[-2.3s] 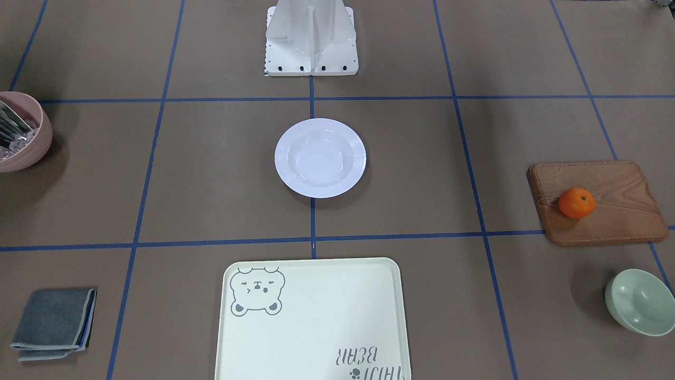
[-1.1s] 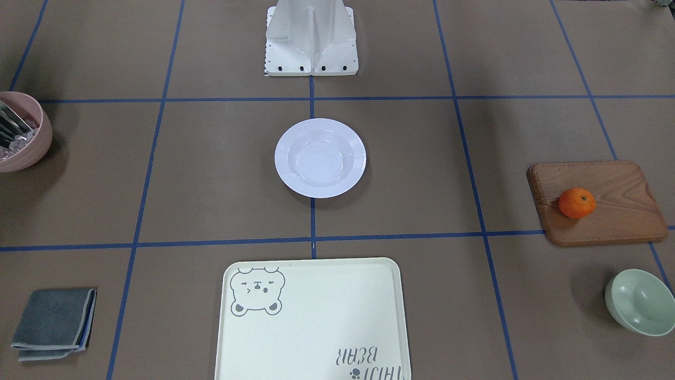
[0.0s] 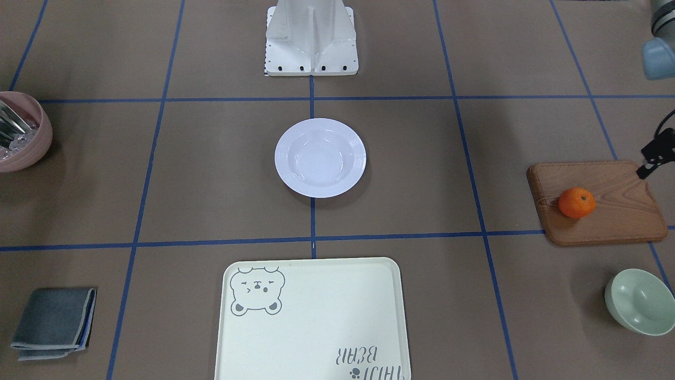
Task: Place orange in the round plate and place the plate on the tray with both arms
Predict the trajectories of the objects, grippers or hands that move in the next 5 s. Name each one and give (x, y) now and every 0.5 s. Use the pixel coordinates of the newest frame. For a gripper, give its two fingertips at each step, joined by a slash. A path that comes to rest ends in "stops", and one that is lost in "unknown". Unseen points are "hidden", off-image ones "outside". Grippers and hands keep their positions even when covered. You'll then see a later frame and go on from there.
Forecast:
orange: (577, 203) (577, 203) (577, 203) (576, 202) (574, 200) (571, 198) (539, 196) (479, 188) (391, 168) (332, 153) (317, 149)
robot's left gripper: outside/(643, 177) (617, 195)/(578, 191) (599, 210)/(562, 205) (597, 214)/(561, 209) (597, 211)/(562, 205) (586, 208)/(558, 202) (562, 197)/(534, 189) (483, 202)/(453, 197) (393, 181)/(364, 180) (340, 152)/(313, 151) (329, 153)/(302, 153)
robot's right gripper: outside outside outside outside outside outside outside (19, 180)/outside (88, 178)/(40, 195) (134, 173)/(90, 193) (145, 172)/(102, 192)

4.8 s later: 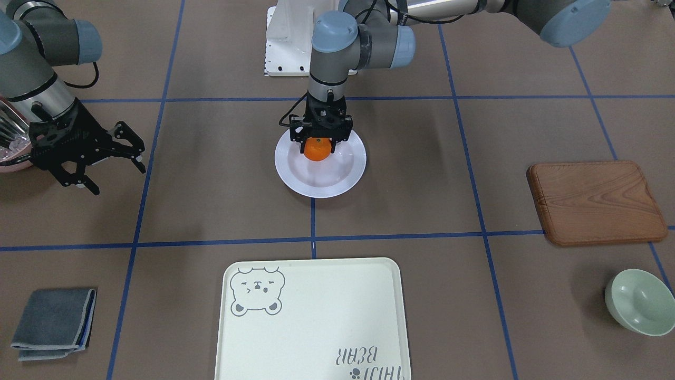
robot's left gripper: (331, 152)/(304, 151) (334, 158)/(303, 159) (363, 165)/(324, 163) (521, 193)/(475, 186) outside/(656, 193) outside outside stops
robot's right gripper: (143, 172)/(100, 192) (146, 172)/(104, 192) (153, 168)/(112, 189) (181, 159)/(142, 172) (217, 146)/(182, 152) (260, 131)/(232, 131) (297, 136)/(273, 133) (299, 142)/(276, 138) (296, 145)/(284, 143) (297, 146)/(285, 144) (298, 148)/(289, 147)

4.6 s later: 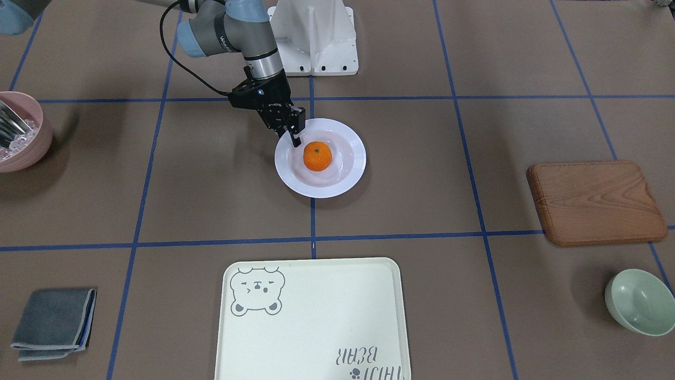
orange: (317, 156) (320, 155) (322, 155) (328, 163) (330, 177) (323, 187) (313, 205) (309, 241) (324, 292) (329, 304) (334, 315)
white round plate: (320, 157) (322, 156) (324, 156) (321, 158) (315, 165) (309, 175) (299, 192) (296, 228) (312, 281) (317, 293) (322, 305)
robot's right gripper: (298, 147)/(286, 145) (298, 148)/(289, 147) (297, 144)/(289, 143) (296, 141)/(291, 140) (286, 152)/(284, 152) (281, 160)/(279, 160) (270, 171)/(269, 171) (259, 211)/(257, 210) (282, 263)/(280, 262) (309, 301)/(307, 300) (297, 296)/(289, 291)

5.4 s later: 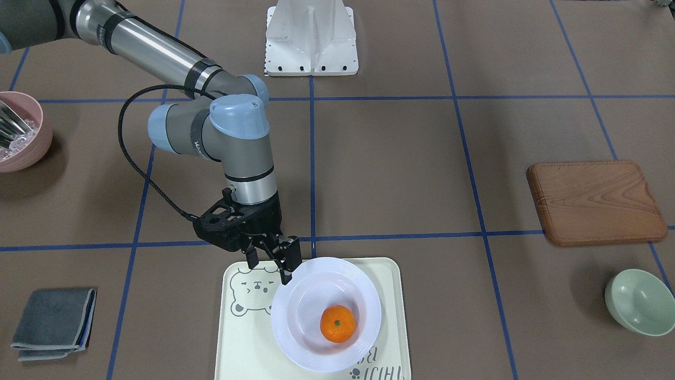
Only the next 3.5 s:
robot's right gripper: (285, 282)/(255, 269) (204, 265)/(160, 258) (15, 228)/outside outside outside outside outside outside

